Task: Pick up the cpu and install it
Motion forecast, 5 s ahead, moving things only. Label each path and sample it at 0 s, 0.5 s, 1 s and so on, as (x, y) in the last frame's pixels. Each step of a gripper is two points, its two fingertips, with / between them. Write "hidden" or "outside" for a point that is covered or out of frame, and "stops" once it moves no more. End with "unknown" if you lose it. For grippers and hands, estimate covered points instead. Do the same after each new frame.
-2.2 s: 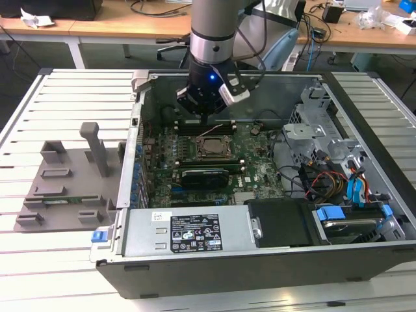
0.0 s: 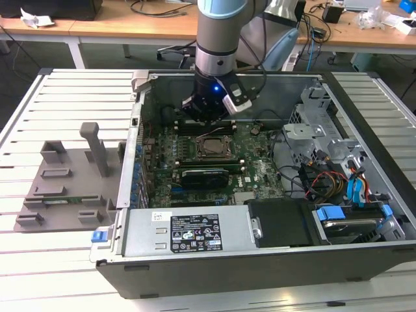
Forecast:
gripper: (206, 132)/(206, 132) (209, 132)/(209, 132) (211, 133)/(211, 133) (214, 134)/(214, 134) (216, 135)/(215, 135) (217, 136)/(216, 136) (218, 137)/(217, 137) (219, 137)/(218, 137) (219, 134)/(219, 134) (219, 136)/(219, 136) (220, 138)/(220, 138)

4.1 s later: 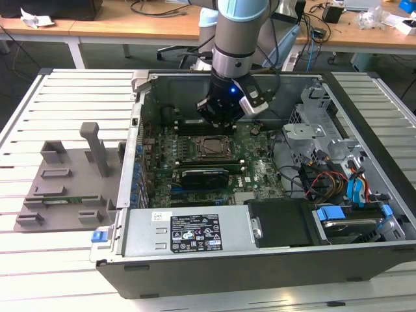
gripper: (219, 134)/(219, 134) (219, 136)/(219, 136) (220, 138)/(220, 138) (220, 139)/(220, 139) (220, 139)/(220, 139) (221, 137)/(220, 137) (221, 132)/(221, 132) (222, 128)/(222, 128) (222, 125)/(222, 125) (223, 120)/(223, 120) (223, 117)/(223, 117)

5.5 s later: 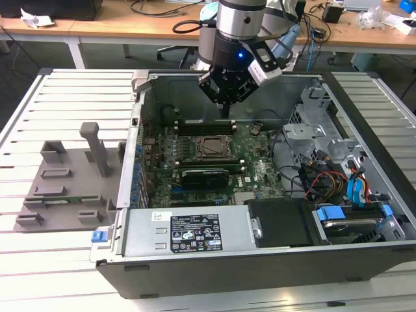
gripper: (223, 117)/(223, 117) (223, 117)/(223, 117) (224, 118)/(223, 118) (224, 122)/(224, 122) (225, 124)/(224, 124) (225, 126)/(225, 126) (225, 128)/(225, 128) (226, 133)/(226, 133) (227, 139)/(226, 139) (226, 143)/(226, 143) (224, 149)/(224, 149)

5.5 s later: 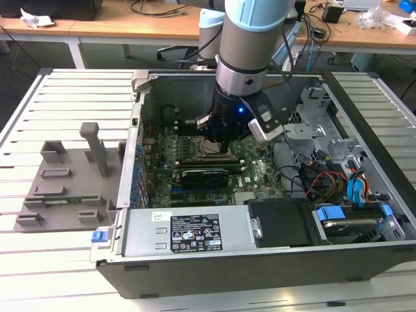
gripper: (222, 152)/(222, 152) (220, 155)/(220, 155) (215, 157)/(215, 157) (212, 159)/(211, 159) (209, 161)/(208, 161) (207, 163)/(207, 163) (205, 164)/(205, 164) (200, 163)/(200, 163) (196, 163)/(196, 163) (194, 162)/(193, 162) (193, 162)/(193, 162)

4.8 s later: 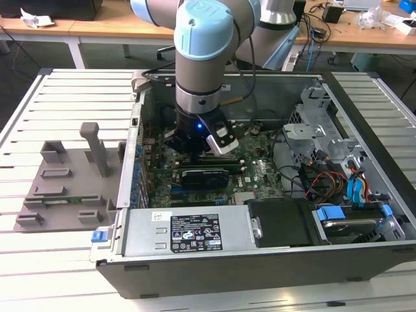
gripper: (193, 162)/(193, 162) (193, 164)/(193, 164) (193, 166)/(193, 166) (193, 164)/(193, 164) (194, 158)/(193, 158) (194, 152)/(194, 152) (194, 151)/(194, 151) (196, 150)/(196, 150) (202, 150)/(202, 150) stops

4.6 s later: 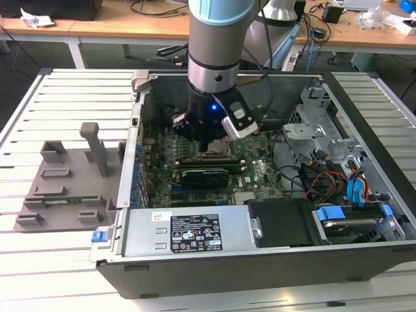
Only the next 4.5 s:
gripper: (204, 150)/(203, 150) (203, 153)/(203, 153) (202, 156)/(202, 156) (201, 160)/(200, 160) (199, 163)/(199, 163) (196, 162)/(196, 162) (194, 160)/(193, 160) (201, 152)/(201, 152) (203, 149)/(202, 149) (204, 147)/(204, 147)

